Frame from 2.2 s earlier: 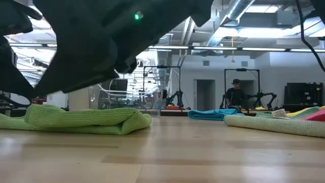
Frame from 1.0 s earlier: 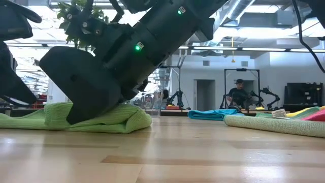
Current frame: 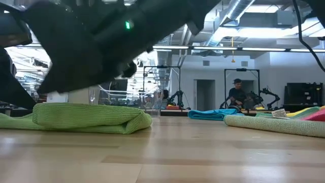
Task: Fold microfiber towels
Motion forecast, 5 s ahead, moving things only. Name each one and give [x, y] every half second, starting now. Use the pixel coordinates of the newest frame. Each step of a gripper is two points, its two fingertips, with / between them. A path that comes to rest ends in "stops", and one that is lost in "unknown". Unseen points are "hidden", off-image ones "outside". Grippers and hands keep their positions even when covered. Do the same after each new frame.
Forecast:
robot's left gripper: [35, 107]/[35, 107] [35, 107]/[35, 107] [40, 103]/[40, 103] [51, 103]/[51, 103] [46, 105]/[46, 105] [46, 105]/[46, 105] [45, 105]/[45, 105] [45, 105]/[45, 105] [46, 122]/[46, 122] [45, 123]/[45, 123] [44, 124]/[44, 124]
robot's right gripper: [39, 92]/[60, 91] [68, 124]/[77, 121] [52, 58]/[70, 62] [69, 71]/[87, 75] [69, 92]/[82, 94] [72, 112]/[83, 110] [76, 121]/[81, 120] [82, 118]/[84, 117] [81, 118]/[85, 117] [82, 109]/[85, 109] [83, 108]/[90, 108]

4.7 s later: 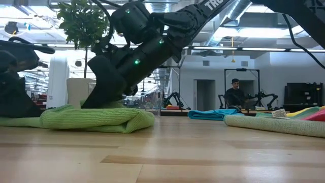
green microfiber towel: [79, 119] [79, 120] [79, 120] [81, 119] [84, 119] [85, 118] [86, 117] [87, 117] [87, 118] stops
robot's right gripper: [84, 108]/[87, 108] [83, 109]/[91, 108] [87, 113]/[90, 113] [96, 115]/[96, 115] [110, 114]/[111, 113] [125, 106]/[126, 105] [116, 115]/[118, 115] [116, 75]/[124, 78] [118, 93]/[130, 89] [129, 123]/[140, 113] [148, 123]/[149, 122]

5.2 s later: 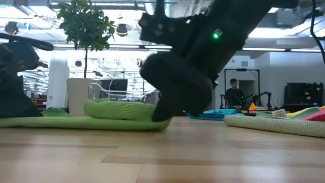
green microfiber towel: [90, 118] [91, 119] [91, 119] [91, 119] [91, 119] [91, 120] [92, 119] [93, 113] [94, 111] [96, 109] [101, 112]
robot's left gripper: [40, 126]/[40, 126] [38, 103]/[38, 103] [59, 111]/[59, 111] [56, 112]/[56, 112] [56, 113]/[56, 113] [56, 113]/[56, 113] [54, 114]/[54, 114] [48, 115]/[48, 115] [35, 136]/[35, 136] [18, 140]/[18, 140] [14, 141]/[14, 141]
robot's right gripper: [158, 122]/[161, 118] [155, 110]/[163, 103] [94, 70]/[109, 71] [87, 107]/[102, 100] [87, 114]/[101, 107] [88, 125]/[102, 116] [97, 117]/[98, 116] [101, 95]/[102, 94] [102, 95]/[104, 94] [118, 85]/[119, 85] [154, 88]/[154, 88]

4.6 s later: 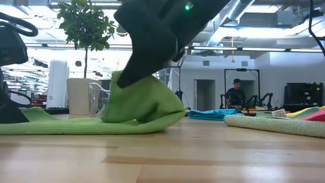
green microfiber towel: [100, 111] [102, 112] [106, 113] [118, 111] [119, 115] [103, 118] [103, 126] stops
robot's left gripper: [16, 140]/[16, 140] [10, 141]/[10, 141] outside outside outside outside outside outside outside [57, 59]/[57, 59] [122, 79]/[122, 79]
robot's right gripper: [123, 86]/[124, 86] [169, 89]/[169, 89] [195, 95]/[195, 95] [219, 90]/[221, 90] [204, 84]/[206, 84] [130, 74]/[132, 75] [123, 111]/[127, 112] [107, 104]/[119, 107] [87, 66]/[112, 77] [135, 55]/[153, 62] [176, 92]/[186, 95]

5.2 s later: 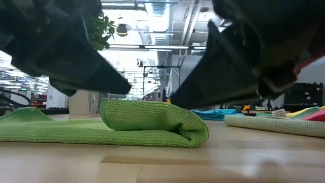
green microfiber towel: [103, 127] [102, 130] [101, 129] [100, 131] [100, 131] [100, 131] [99, 131] [95, 130] stops
robot's left gripper: [130, 94]/[130, 94] [96, 132]/[96, 132] [108, 62]/[108, 62] [123, 139]/[123, 139] [117, 143]/[117, 143] [118, 143]/[118, 143] [122, 140]/[122, 140] [80, 41]/[80, 41] outside outside outside
robot's right gripper: [172, 103]/[182, 106] [161, 135]/[171, 134] [150, 92]/[160, 93] [164, 125]/[172, 125] [139, 102]/[148, 103] [139, 82]/[147, 86] [149, 140]/[158, 141] [132, 112]/[142, 115] [127, 109]/[139, 112] [151, 97]/[164, 96] [139, 89]/[154, 90]

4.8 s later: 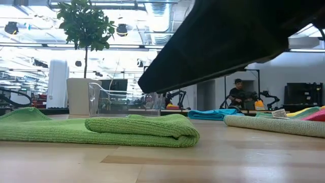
green microfiber towel: [95, 130] [95, 130] [94, 130] [91, 127] [100, 118] [115, 116] [138, 107] [136, 122] [138, 119] stops
robot's left gripper: outside outside outside outside [63, 68]/[63, 68] [131, 62]/[131, 62] [176, 34]/[176, 34] [173, 115]/[173, 115] [179, 101]/[179, 101] [174, 100]/[174, 100] [173, 98]/[173, 98]
robot's right gripper: [143, 88]/[157, 89] [140, 88]/[155, 91] [139, 89]/[155, 91] [142, 81]/[158, 87] [167, 80]/[182, 87] [210, 88]/[218, 92] [205, 89]/[215, 93] [205, 95]/[215, 96] [220, 94]/[220, 85] [217, 99]/[212, 89] [207, 117]/[202, 107]

